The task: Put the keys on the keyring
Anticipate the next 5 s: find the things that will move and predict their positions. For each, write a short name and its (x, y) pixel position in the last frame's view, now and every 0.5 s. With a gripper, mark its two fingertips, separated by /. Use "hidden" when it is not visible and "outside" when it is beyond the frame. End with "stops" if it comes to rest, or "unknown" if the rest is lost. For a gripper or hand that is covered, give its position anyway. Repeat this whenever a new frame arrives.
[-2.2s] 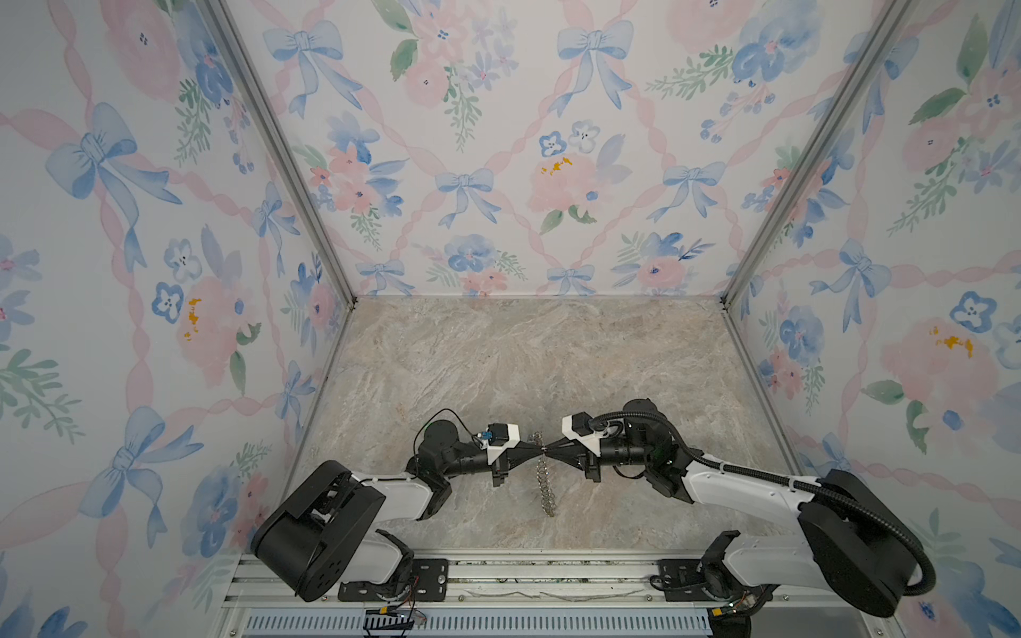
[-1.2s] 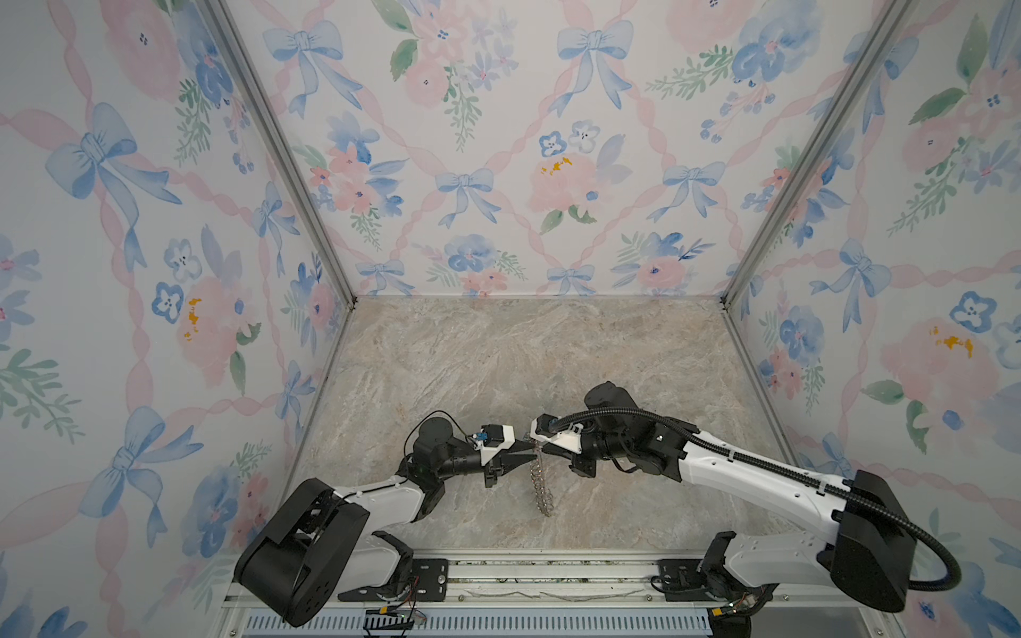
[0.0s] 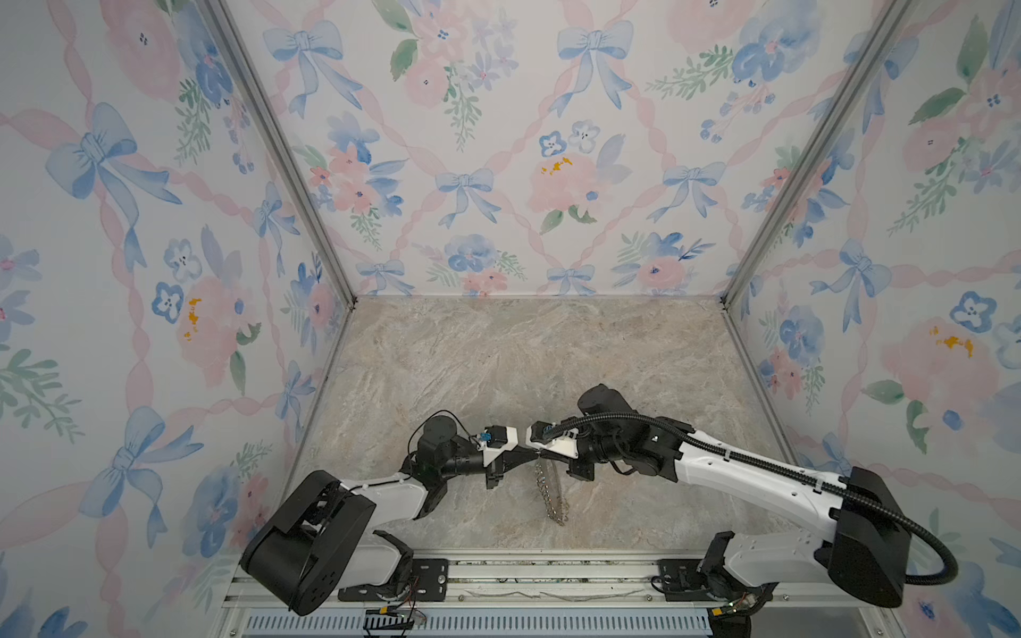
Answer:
metal disc with keyrings: (550, 483) (544, 475) (514, 434) (477, 394) (437, 368) (419, 361) (418, 362) (430, 361) (442, 360) (500, 392) (527, 437)
key with green tag: hidden hidden (431, 431) (431, 431) (431, 432) (431, 432) hidden hidden (546, 427) stops
robot's left gripper: (536, 455)/(537, 456) (535, 450)/(535, 450) (513, 409)/(513, 409) (457, 361)/(458, 361) (419, 343)/(420, 343) (401, 335)/(401, 335) (394, 332)/(394, 331) (388, 332)/(389, 332) (422, 334)/(423, 334) (496, 376)/(497, 376) (511, 417)/(512, 417)
robot's right gripper: (542, 456)/(542, 455) (557, 427)/(562, 413) (563, 395)/(579, 386) (500, 398)/(523, 391) (443, 419)/(467, 407) (426, 428)/(450, 412) (424, 434)/(446, 415) (465, 439)/(486, 423) (550, 431)/(574, 424) (566, 412)/(580, 410) (563, 428)/(573, 426)

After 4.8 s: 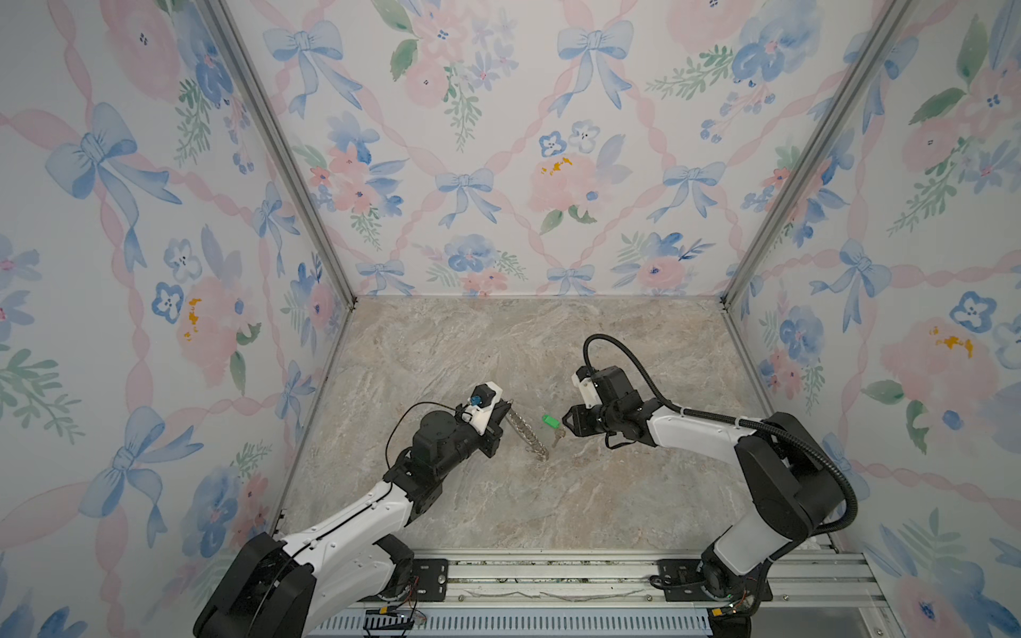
metal disc with keyrings: (523, 431) (533, 449) (536, 451) (536, 453) (536, 453) (536, 453) (536, 453) (537, 453) (541, 458) (547, 467) (549, 473)
robot's left gripper: (508, 403)/(508, 404) (513, 436)/(514, 436) (512, 441)/(512, 441) (514, 443)/(514, 443) (514, 444)/(514, 444) (514, 444)/(514, 444) (514, 443)/(514, 444) (514, 443)/(514, 444) (519, 450)/(519, 450) (527, 465)/(527, 466) (528, 465)/(528, 465)
robot's right gripper: (564, 420)/(574, 419) (562, 429)/(568, 428) (562, 427)/(563, 427) (558, 423)/(563, 422) (558, 424)/(564, 423) (557, 425)/(561, 424) (555, 427)/(558, 426) (557, 429)/(559, 428) (564, 415)/(564, 415) (557, 433)/(557, 433) (549, 454)/(549, 454)

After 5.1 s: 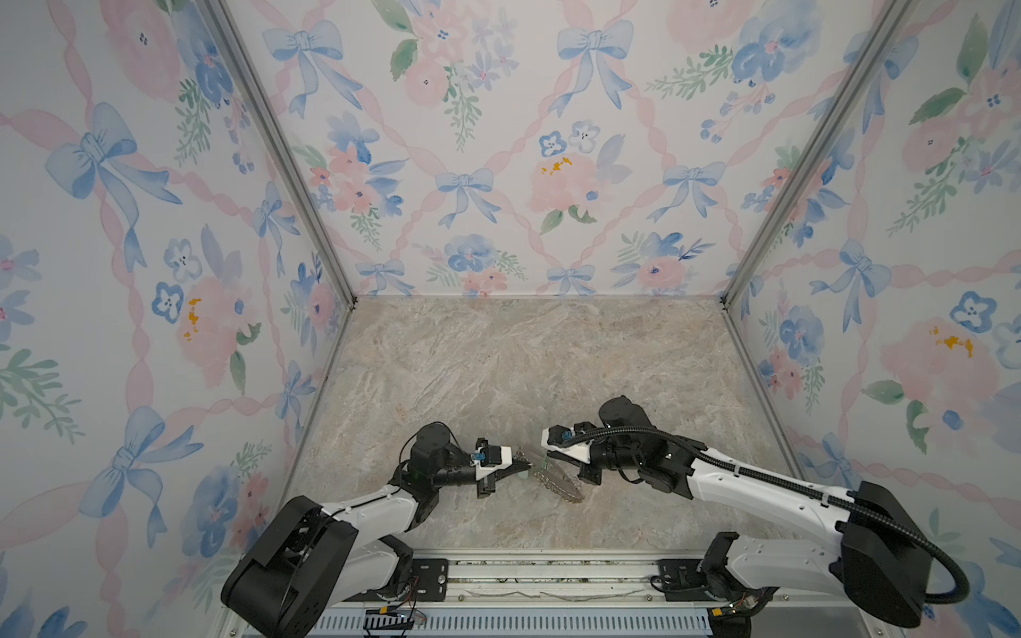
metal disc with keyrings: (549, 474) (555, 483) stops
robot's right gripper: (549, 455)/(549, 455) (546, 470)/(546, 470) stops

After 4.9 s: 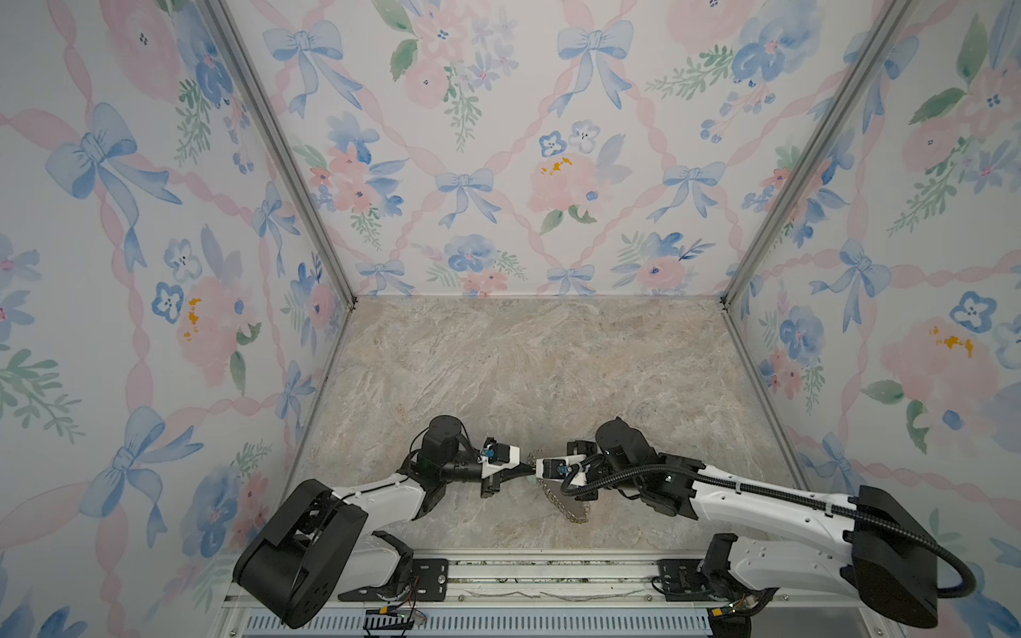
metal disc with keyrings: (558, 488) (557, 490) (555, 490) (555, 491) (554, 489) (554, 486) (551, 476) (549, 470) stops
robot's left gripper: (534, 470)/(534, 471) (533, 471)/(533, 472) (532, 475)/(532, 475) (531, 474)/(531, 475) (531, 470)/(531, 470) (531, 465)/(531, 466) (532, 450)/(532, 451) (531, 439)/(531, 439) stops
robot's right gripper: (543, 469)/(543, 469) (543, 470)/(543, 470) (544, 473)/(544, 473) (544, 473)/(544, 473) (541, 472)/(541, 472) (542, 464)/(542, 464) (543, 452)/(543, 452) (543, 443)/(543, 443) stops

